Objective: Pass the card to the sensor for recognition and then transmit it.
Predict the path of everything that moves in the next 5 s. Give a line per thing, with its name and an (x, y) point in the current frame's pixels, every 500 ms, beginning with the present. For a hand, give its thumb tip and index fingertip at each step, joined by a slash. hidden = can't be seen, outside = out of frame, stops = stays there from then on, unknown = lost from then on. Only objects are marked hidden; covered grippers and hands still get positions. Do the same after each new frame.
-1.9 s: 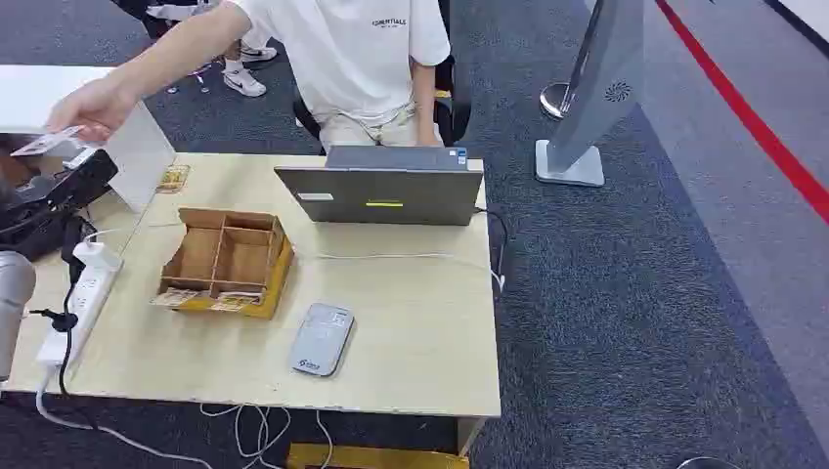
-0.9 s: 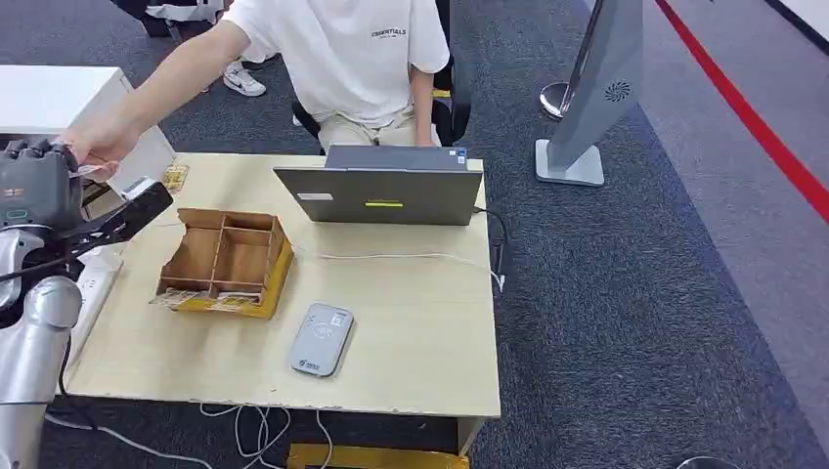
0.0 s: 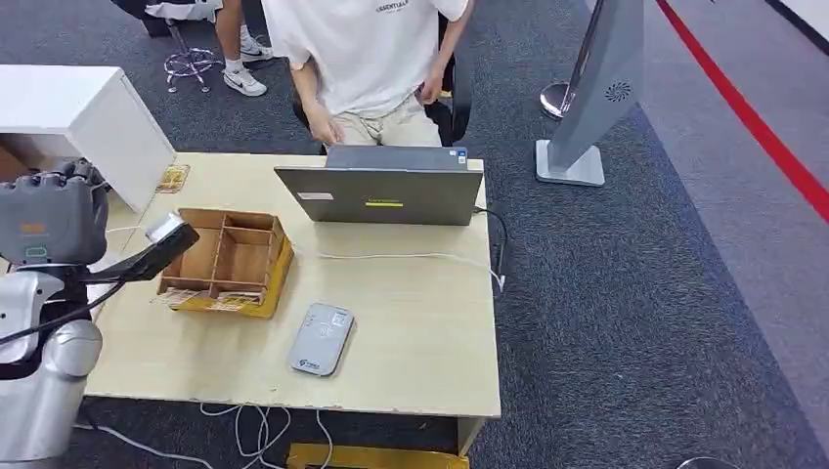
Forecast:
white card: (85, 190) (203, 241) (254, 280) (269, 307) (271, 324) (271, 331) (280, 334) (290, 337) (270, 302) (206, 211) hidden
black smartphone: hidden hidden hidden (369, 126) (357, 124) (340, 123) (339, 124) (350, 122) (360, 122) (368, 127) (374, 131)
robot hand: (88, 196)/(84, 167) (199, 249)/(205, 232) (251, 286)/(260, 268) (268, 313)/(281, 298) (273, 329)/(287, 315) (273, 335)/(287, 320) (280, 337)/(294, 322) (290, 341)/(305, 326) (270, 308)/(283, 291) (205, 219)/(212, 197) (110, 133)/(113, 106)
human hand on the left: (339, 137)/(332, 146) (330, 137)/(325, 148) (337, 136)/(332, 146) (354, 116)/(348, 132) (356, 106)/(344, 123) (345, 108)/(330, 122) (322, 118)/(316, 130) (288, 134)/(292, 144) (257, 145)/(266, 155) (228, 150)/(238, 160) (171, 117)/(185, 146)
human hand on the right: (422, 93)/(424, 104) (407, 96)/(413, 108) (421, 83)/(425, 91) (373, 92)/(378, 106) (367, 109)/(365, 121) (371, 119)/(362, 131) (359, 116)/(352, 131) (366, 116)/(361, 129) (374, 118)/(370, 130) (383, 122)/(380, 133) (389, 124)/(387, 136)

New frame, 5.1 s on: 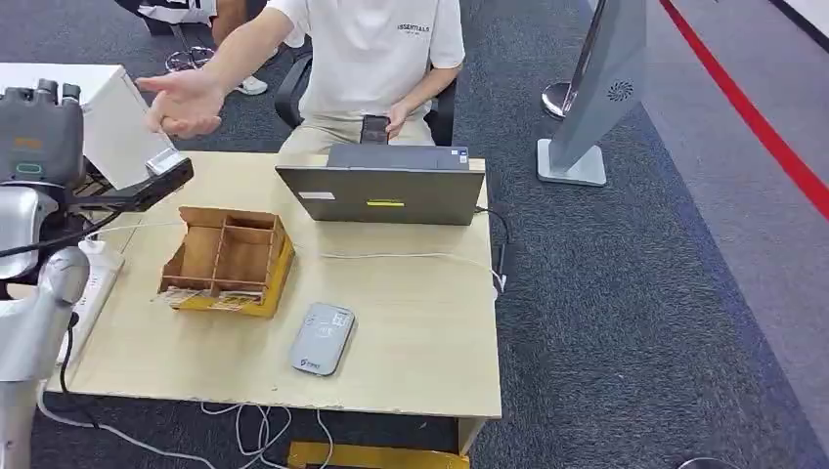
white card: hidden hidden (205, 146) (246, 157) (275, 161) (281, 162) (281, 161) (280, 161) (278, 162) (275, 165) (280, 178)
robot hand: (67, 119)/(71, 89) (59, 141)/(59, 89) (105, 195)/(107, 113) (158, 277)/(174, 212) (195, 325)/(216, 273) (203, 325)/(218, 272) (205, 322)/(211, 264) (209, 328)/(206, 262) (214, 315)/(212, 250) (216, 307)/(215, 242) (232, 310)/(231, 244)
human hand on the left: (137, 82)/(154, 127) (99, 105)/(108, 133) (184, 134)/(189, 148) (229, 152)/(238, 162) (262, 164)/(271, 171) (271, 164)/(271, 175) (271, 162)/(272, 173) (269, 161)/(272, 173) (269, 162)/(270, 174) (267, 166)/(264, 174) (275, 172)/(272, 183)

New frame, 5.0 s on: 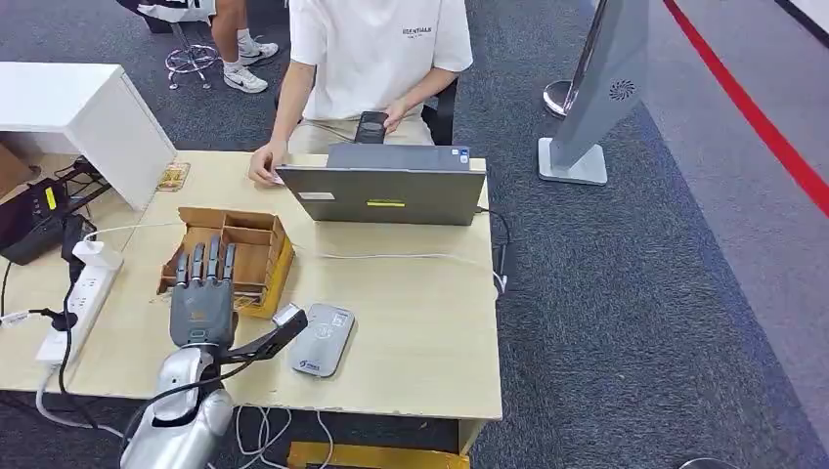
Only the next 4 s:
orange patterned card: (236, 301) (237, 298) (234, 289) (220, 252) (199, 196) (178, 140) (221, 169) (236, 177) (237, 176)
robot hand: (232, 310)/(231, 244) (232, 299)/(236, 275) (229, 294)/(232, 270) (214, 260)/(215, 229) (191, 207)/(188, 164) (168, 155)/(162, 99) (178, 170)/(153, 87) outside outside
human hand on the left: (275, 172)/(272, 183) (269, 172)/(266, 180) (269, 171)/(266, 180) (248, 159)/(245, 169) (212, 139)/(212, 150) (176, 119)/(178, 132) (215, 164)/(209, 175) (232, 174)/(220, 188) (233, 172)/(220, 186)

